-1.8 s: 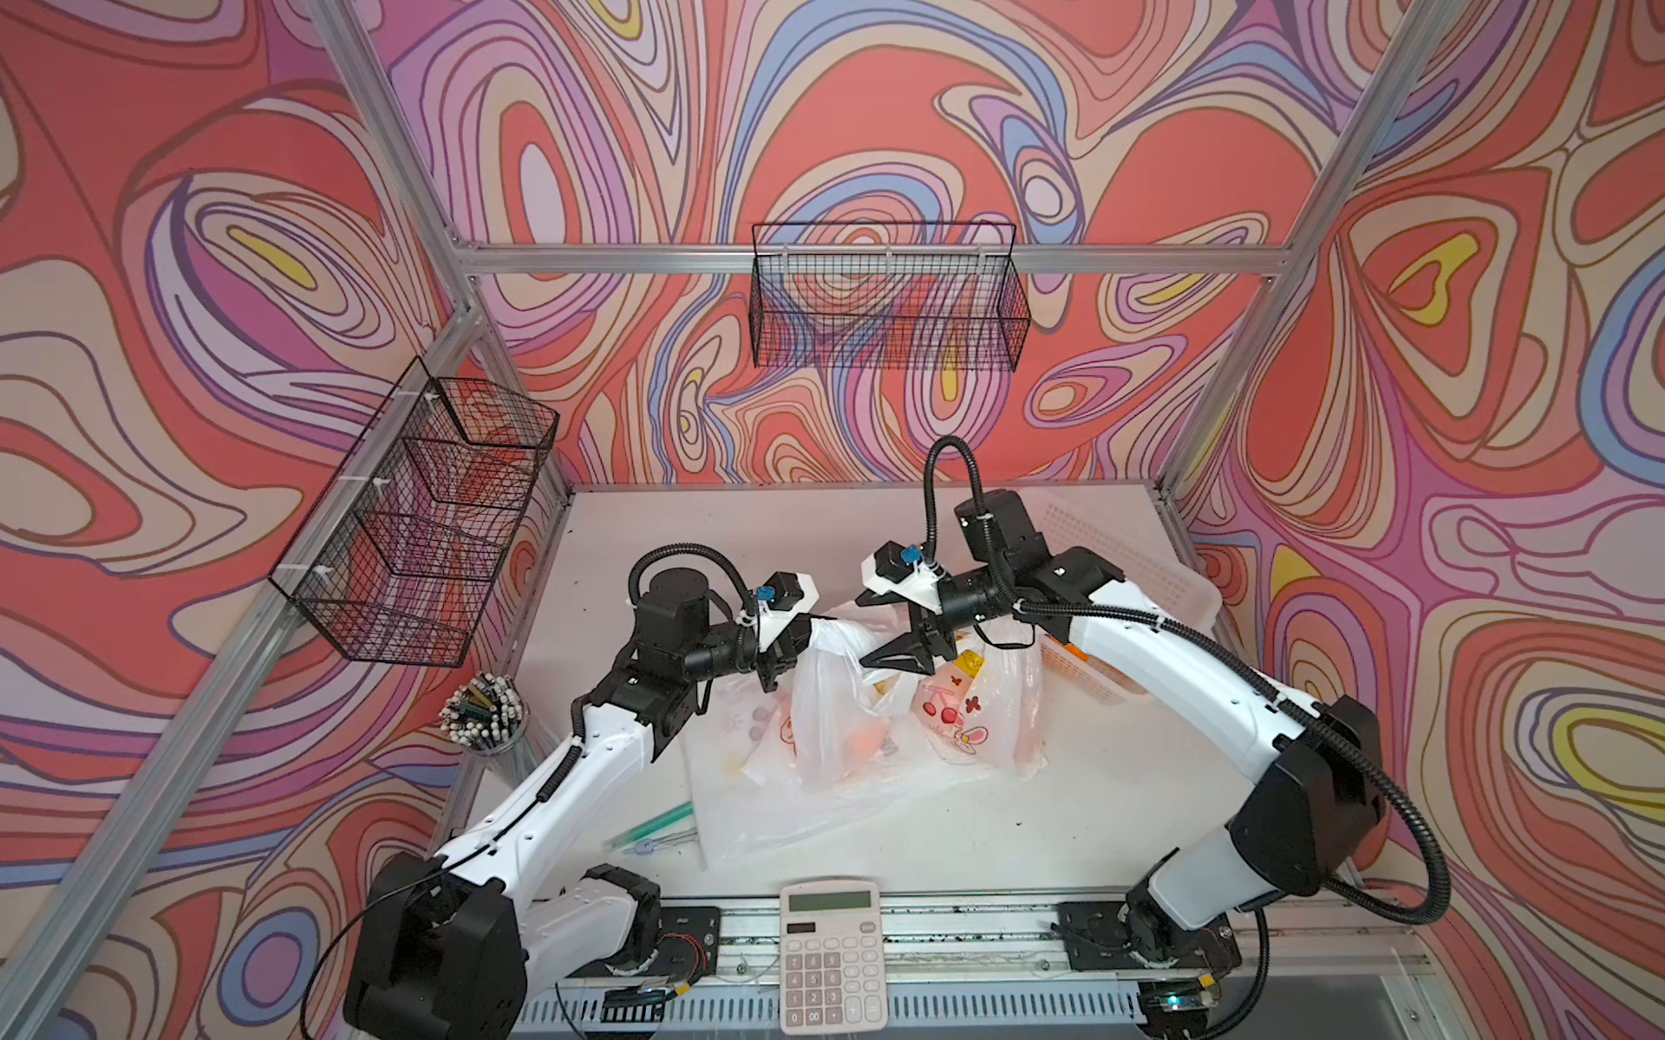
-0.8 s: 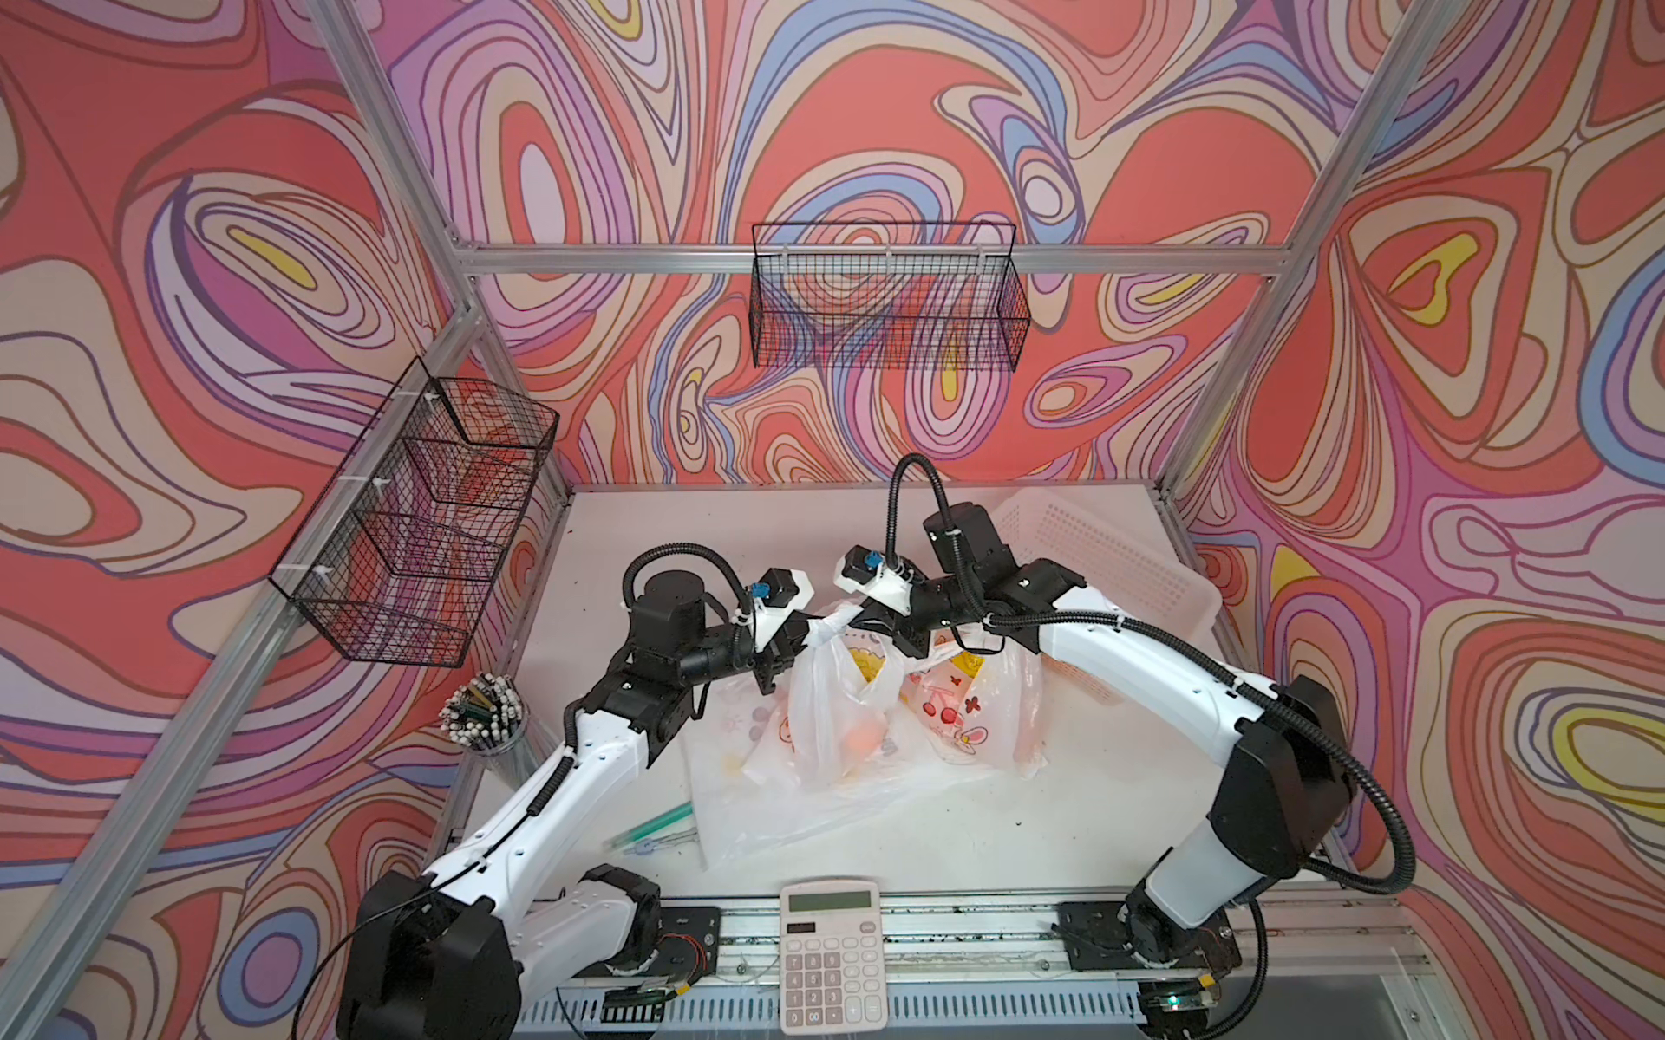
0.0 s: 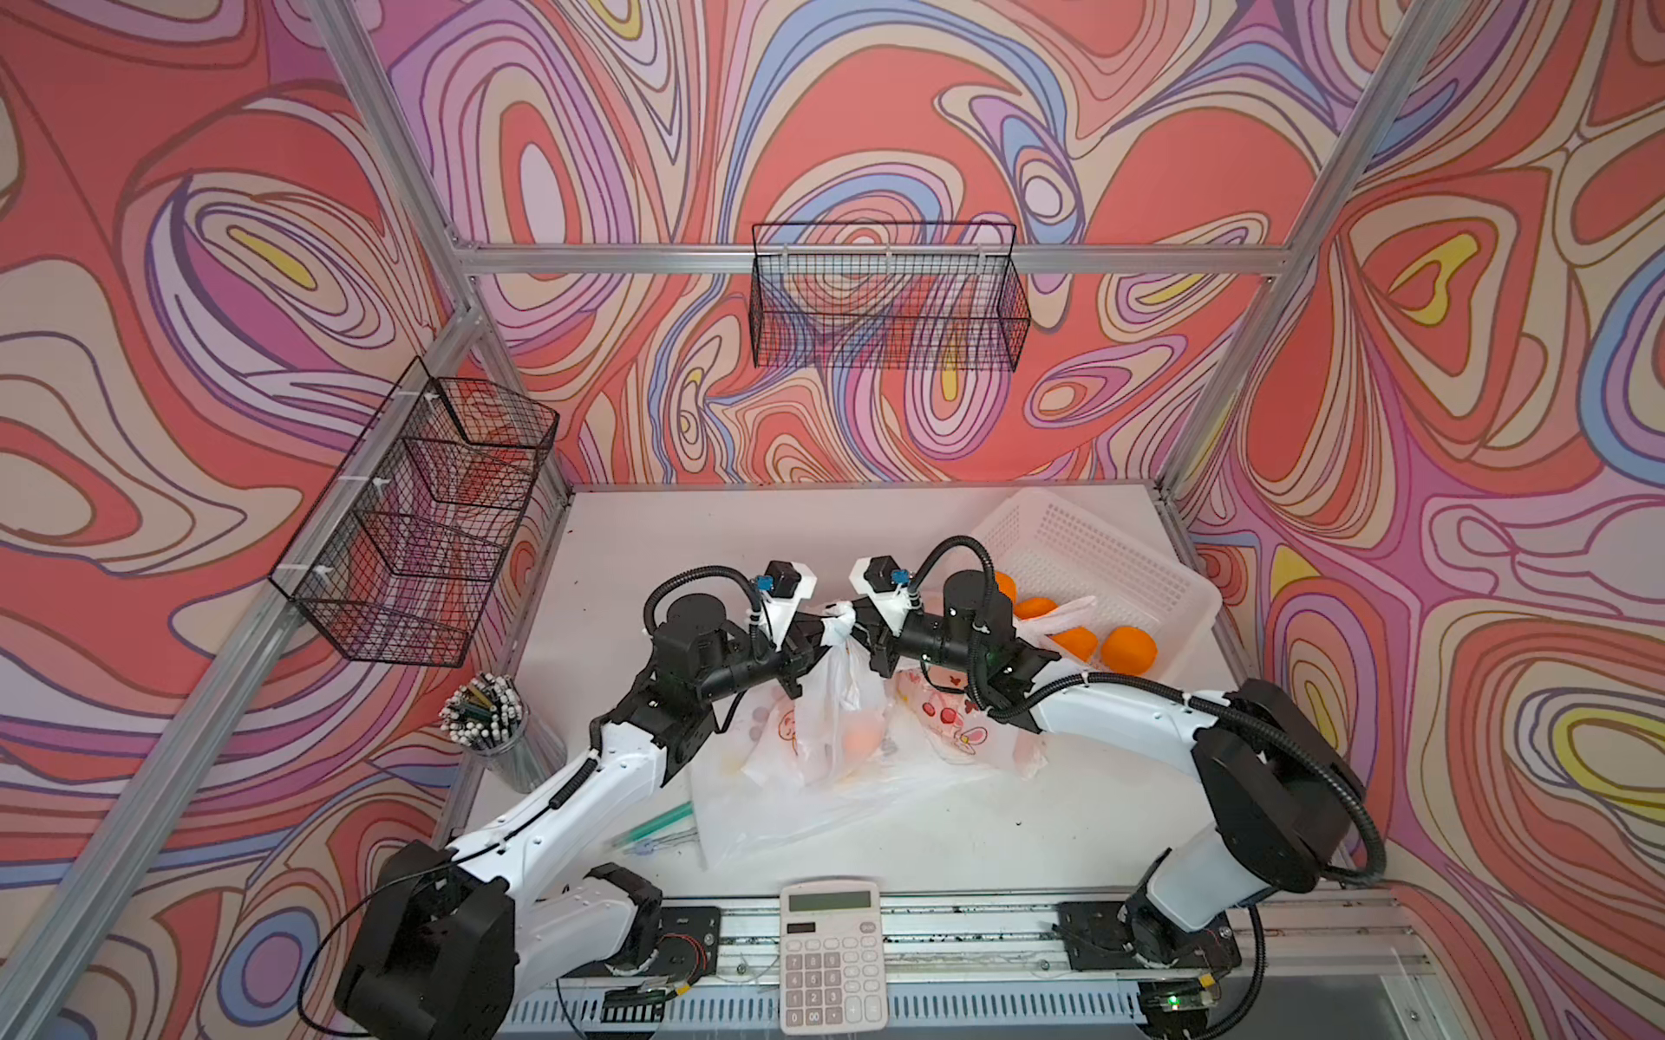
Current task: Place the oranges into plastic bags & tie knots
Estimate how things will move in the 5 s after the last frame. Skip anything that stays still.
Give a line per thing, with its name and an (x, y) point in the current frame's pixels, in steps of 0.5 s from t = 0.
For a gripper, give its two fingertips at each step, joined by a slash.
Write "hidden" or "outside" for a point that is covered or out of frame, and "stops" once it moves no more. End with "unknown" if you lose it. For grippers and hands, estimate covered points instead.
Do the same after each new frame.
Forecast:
robot's left gripper: (850, 626)/(850, 626) (825, 620)/(846, 641) (729, 626)/(780, 644) (768, 623)/(800, 624) (808, 630)/(823, 623) (820, 626)/(826, 622) (824, 622)/(824, 622) (814, 611)/(814, 611) (816, 612)/(816, 612) (812, 613)/(813, 612) (796, 540)/(796, 540)
robot's right gripper: (825, 613)/(825, 613) (822, 616)/(822, 616) (818, 620)/(818, 620) (820, 623)/(820, 623) (818, 623)/(818, 623) (820, 621)/(820, 621) (829, 626)/(838, 610) (842, 693)/(870, 651) (817, 683)/(850, 648) (830, 650)/(830, 650) (835, 568)/(835, 568)

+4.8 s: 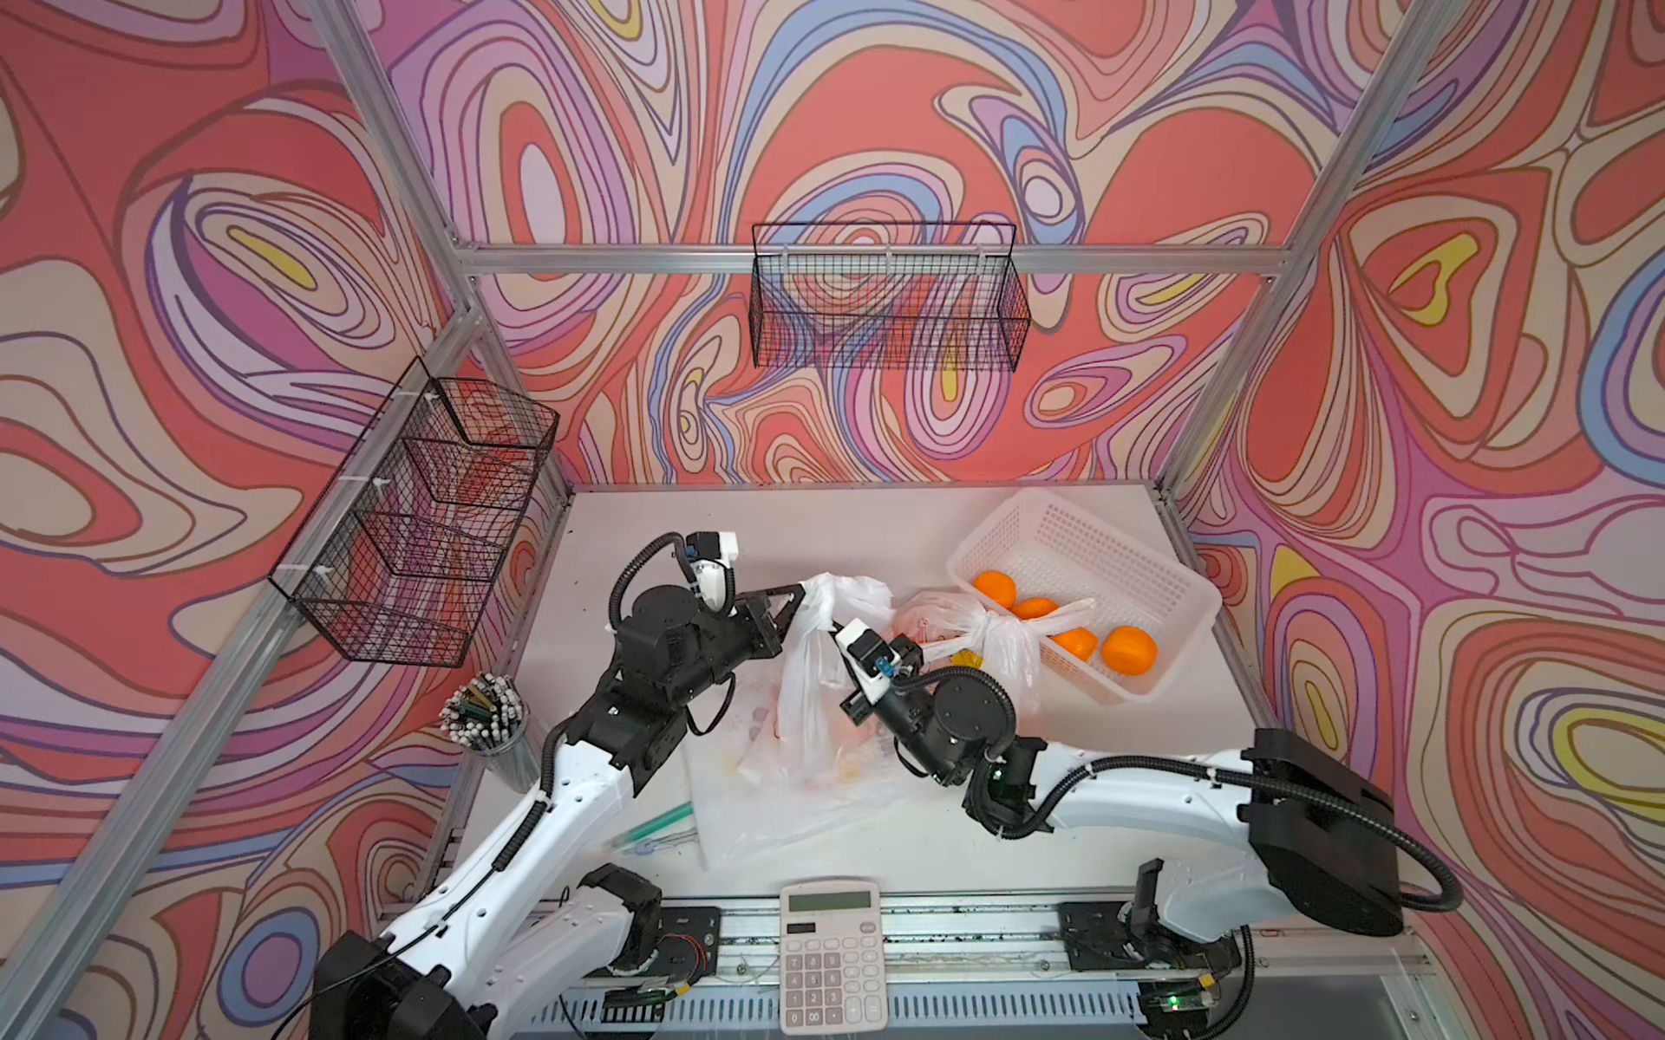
printed plastic bag with fruit: (825, 689) (815, 681) (804, 681) (802, 686) (801, 686) (801, 686) (800, 686) (799, 686) (809, 658) (822, 577) (831, 527)
robot's left gripper: (801, 589)/(801, 589) (796, 535)/(796, 535) (730, 599)/(730, 599) (701, 648)/(701, 648) (696, 661)/(696, 661) (710, 644)/(710, 644) (708, 640)/(708, 640) (691, 639)/(691, 639) (692, 565)/(692, 565) (725, 473)/(725, 473) (722, 485)/(742, 478)
robot's right gripper: (829, 623)/(829, 623) (848, 553)/(848, 553) (883, 617)/(883, 617) (940, 642)/(940, 642) (945, 644)/(946, 644) (871, 681)/(907, 627) (865, 666)/(870, 656) (876, 647)/(876, 647) (849, 563)/(849, 563) (887, 488)/(887, 488) (892, 493)/(916, 484)

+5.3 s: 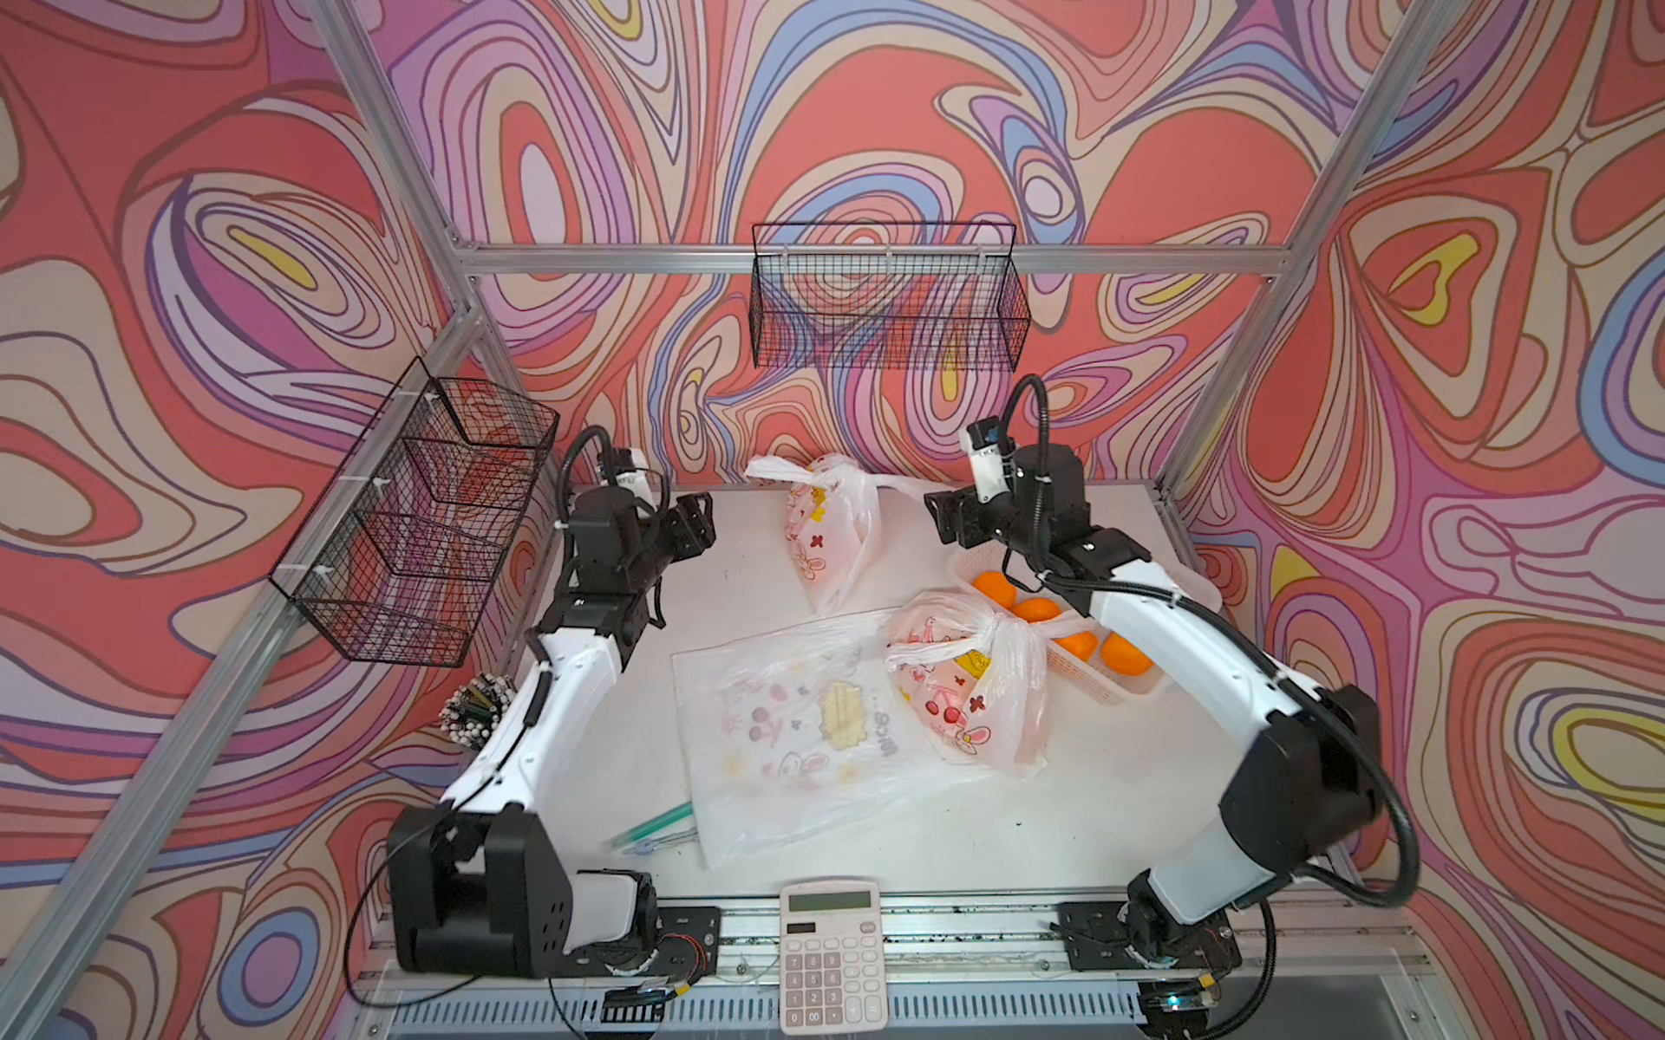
knotted printed plastic bag: (970, 684) (970, 684) (979, 683) (1002, 683) (1023, 690) stops
white plastic bag: (822, 736) (822, 736) (822, 733) (821, 727) (814, 723) (814, 723) (814, 723) (814, 723) (814, 723) (799, 726) (794, 679)
robot's left gripper: (669, 510)/(709, 498) (751, 683)/(787, 672) (759, 719)/(796, 701) (728, 706)/(765, 682) (681, 677)/(718, 651) (741, 651)/(782, 638) (844, 704)/(888, 705) (865, 722)/(902, 724) (878, 715)/(899, 716) (854, 706)/(854, 706) (780, 628)/(780, 628)
robot's right gripper: (928, 498)/(979, 480) (971, 623)/(1031, 611) (1001, 640)/(1003, 639) (1043, 622)/(1043, 622) (1075, 629)/(1075, 629) (1054, 615)/(1093, 616) (1049, 598)/(1095, 602) (1052, 604)/(1099, 608) (1051, 605)/(1099, 609) (1047, 606)/(1096, 609) (1026, 598)/(1092, 601)

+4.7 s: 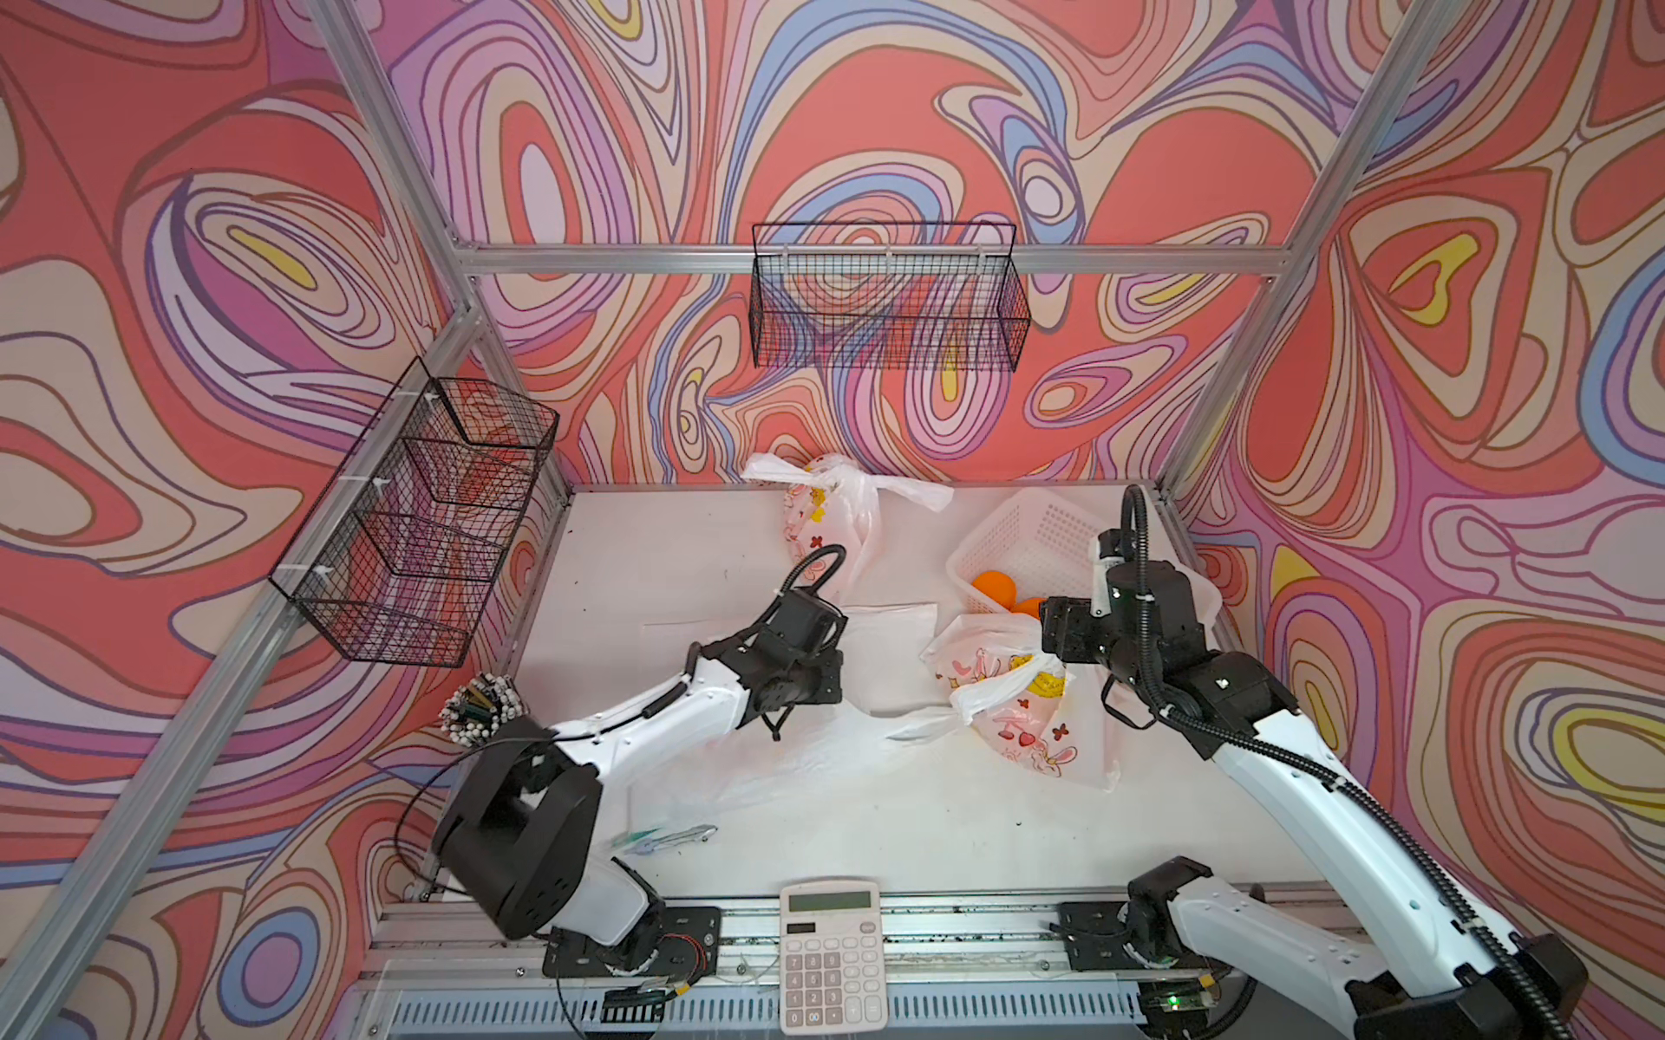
white plastic bag: (791, 728) (797, 647) (803, 583) (813, 588) (810, 597) (803, 606) stops
white plastic basket: (1085, 590) (1085, 590) (1085, 590) (1085, 590) (1068, 571) (1069, 550) (1099, 547) (1126, 552) stops
orange: (994, 590) (994, 590) (994, 590) (994, 590) (984, 570) (997, 538) (1042, 523) (1080, 521) stops
orange: (1035, 616) (1035, 616) (1035, 616) (1035, 616) (1021, 597) (1021, 568) (1052, 552) (1079, 550) stops
orange: hidden hidden (1072, 645) (1072, 645) (1055, 626) (1043, 603) (1058, 590) (1074, 585) stops
orange: hidden hidden (1127, 650) (1127, 650) (1103, 633) (1086, 615) (1097, 611) stops
robot's left gripper: (827, 676)/(827, 676) (750, 588)/(750, 588) (774, 544)/(774, 544) (781, 550)/(781, 550) (781, 560)/(781, 560) stops
robot's right gripper: (1042, 606)/(1099, 608) (1036, 580)/(1100, 585) (1049, 566)/(1107, 573) (1001, 586)/(1053, 588) (969, 542)/(1012, 545) (1016, 498)/(1058, 512) (1088, 499)/(1137, 518) (1135, 517)/(1189, 535) (1083, 508)/(1132, 528) (1067, 515)/(1111, 534) (1076, 504)/(1121, 524)

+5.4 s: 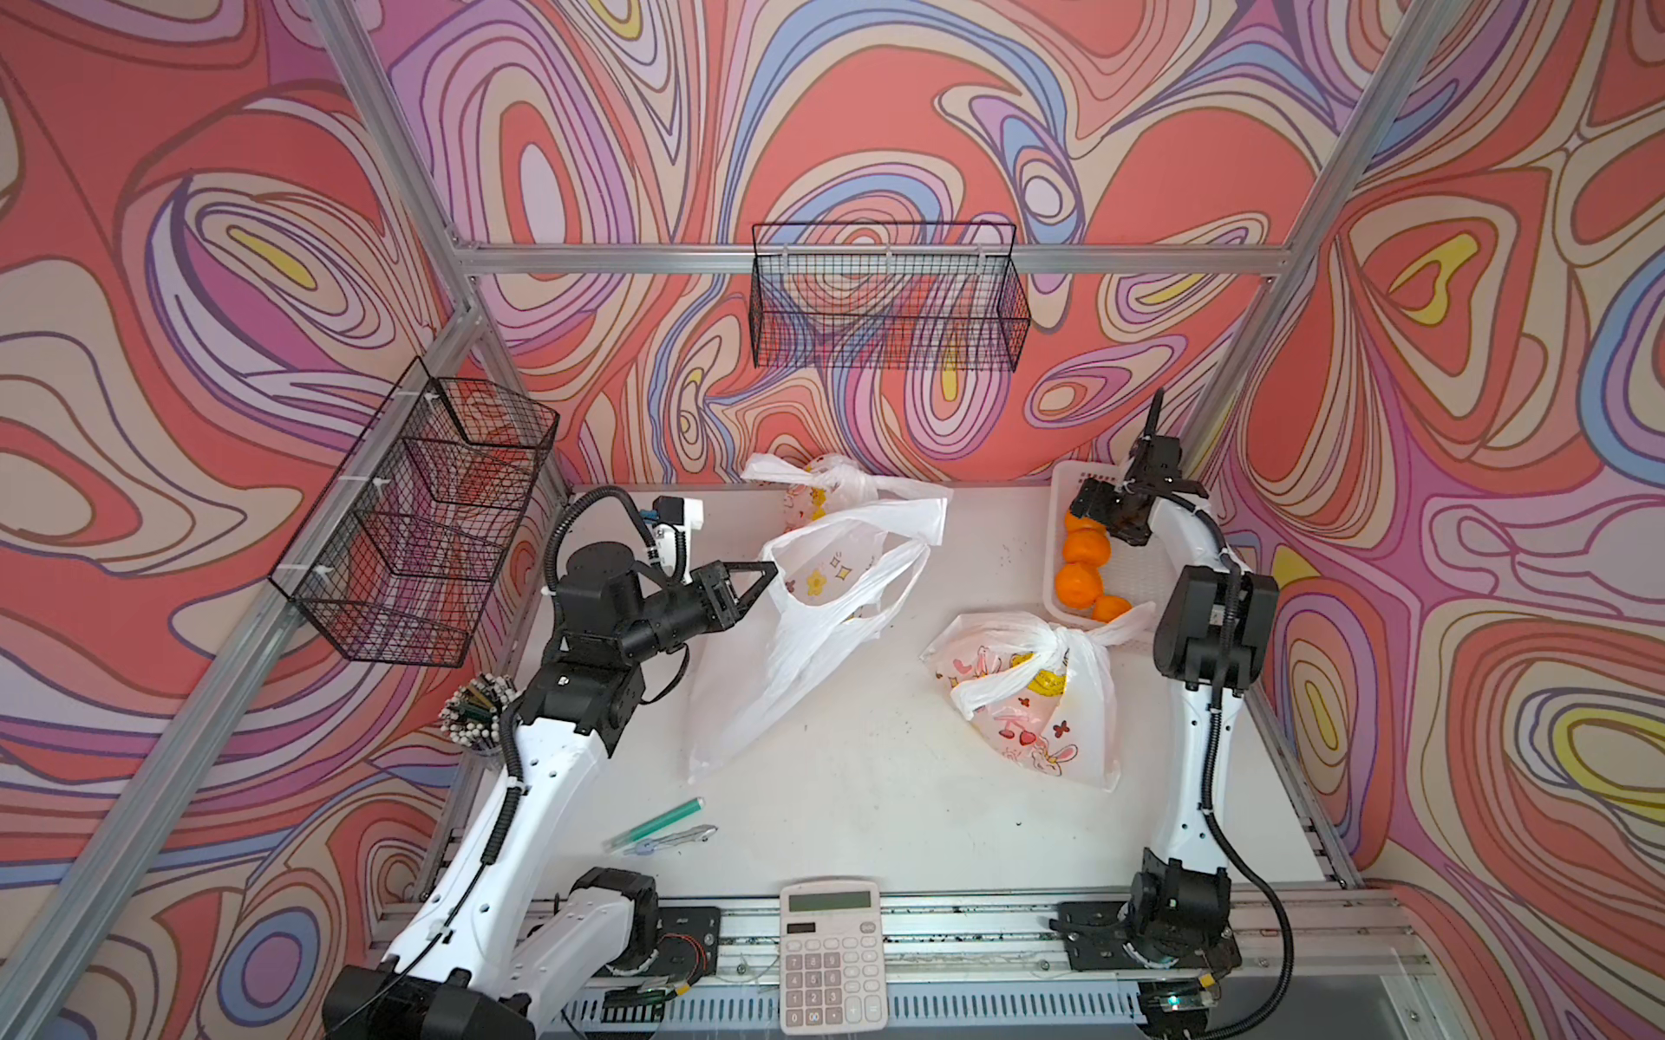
white plastic bag: (801, 616) (801, 616) (801, 616) (815, 628) (829, 640) (836, 643) stops
orange: (1085, 523) hidden hidden hidden hidden (892, 578) (887, 590) (874, 616) hidden hidden hidden
robot's left gripper: (774, 569)/(774, 569) (774, 569)/(774, 569) (774, 569)/(774, 569) (794, 576)/(794, 576) (824, 591)/(824, 591) stops
robot's right gripper: (1075, 506)/(1117, 526) (1080, 521)/(1103, 532) (1104, 484)/(1130, 493) (1067, 528)/(1092, 534) (925, 605)/(944, 598) (863, 601)/(884, 591) (857, 595)/(878, 584) (859, 606)/(897, 590) (893, 567)/(904, 563) (1006, 515)/(1047, 514) (1075, 551)/(1129, 566)

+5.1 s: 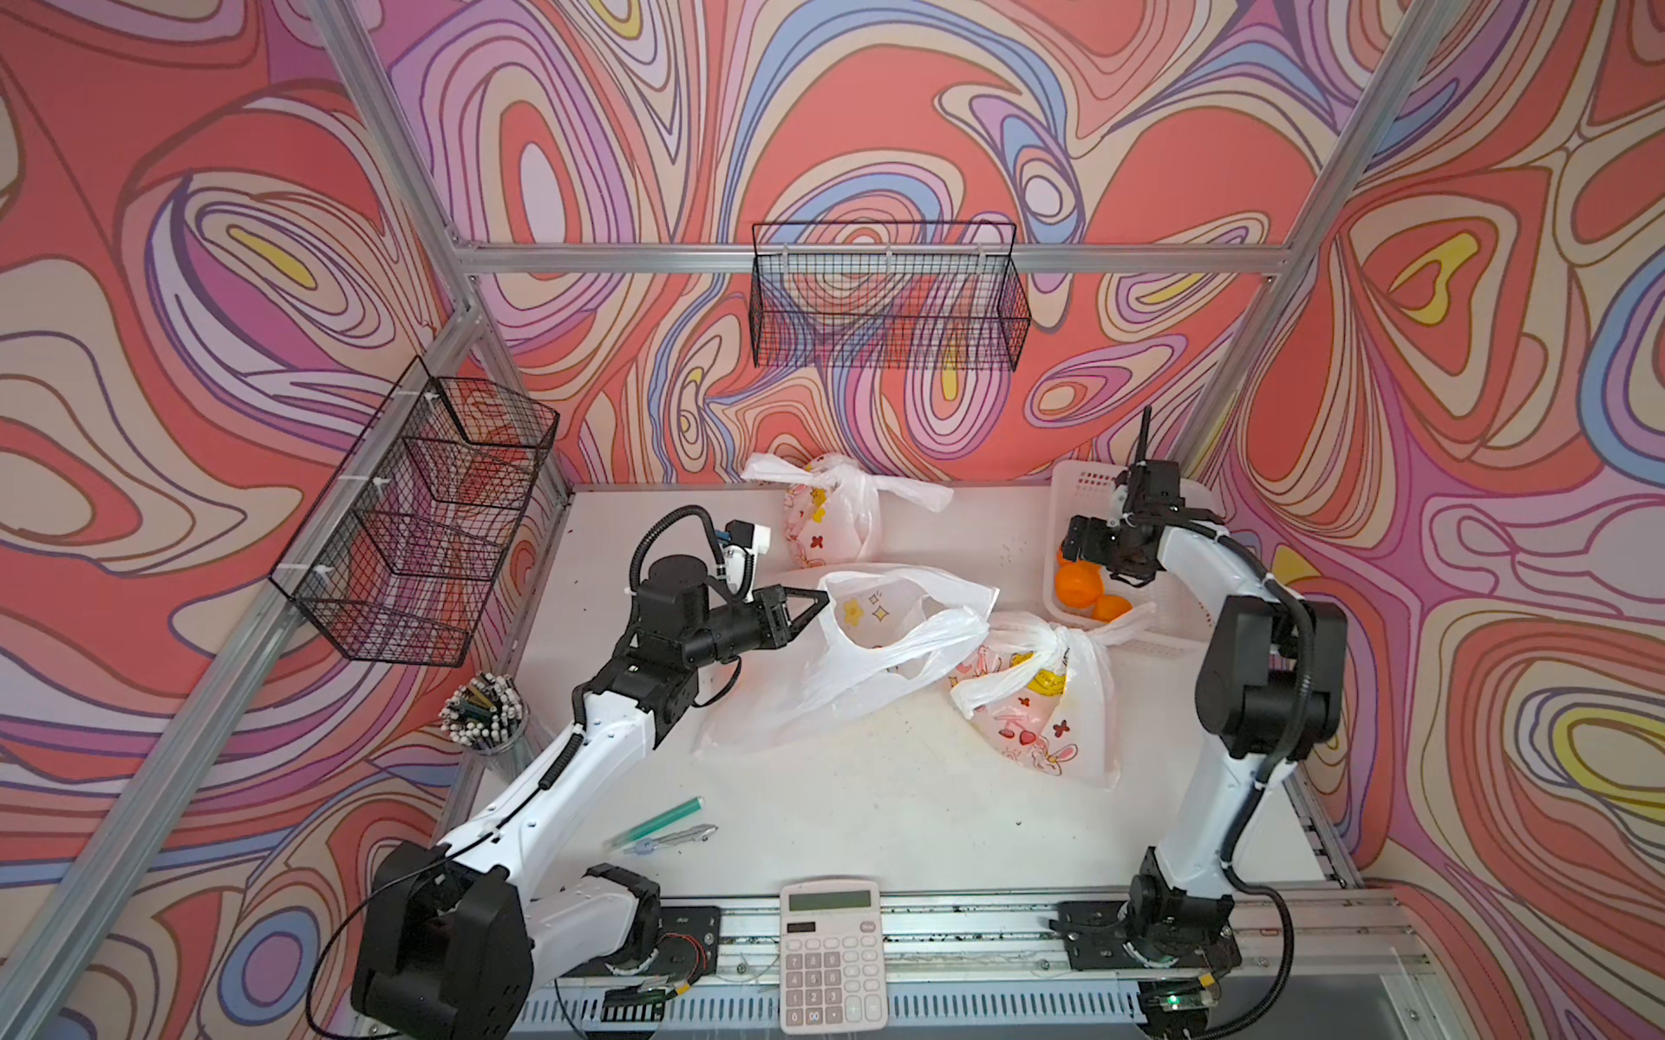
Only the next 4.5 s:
orange: (1080, 554) (1083, 554) (1091, 550) (1108, 540) (1017, 591) (914, 608) (873, 621) hidden hidden hidden
robot's right gripper: (1065, 547)/(1117, 561) (1059, 535)/(1100, 547) (1074, 541)/(1101, 549) (1097, 504)/(1126, 512) (988, 578)/(1010, 581) (883, 588)/(905, 582) (847, 618)/(873, 612) (836, 593)/(867, 586) (946, 514)/(995, 511) (1070, 559)/(1130, 569)

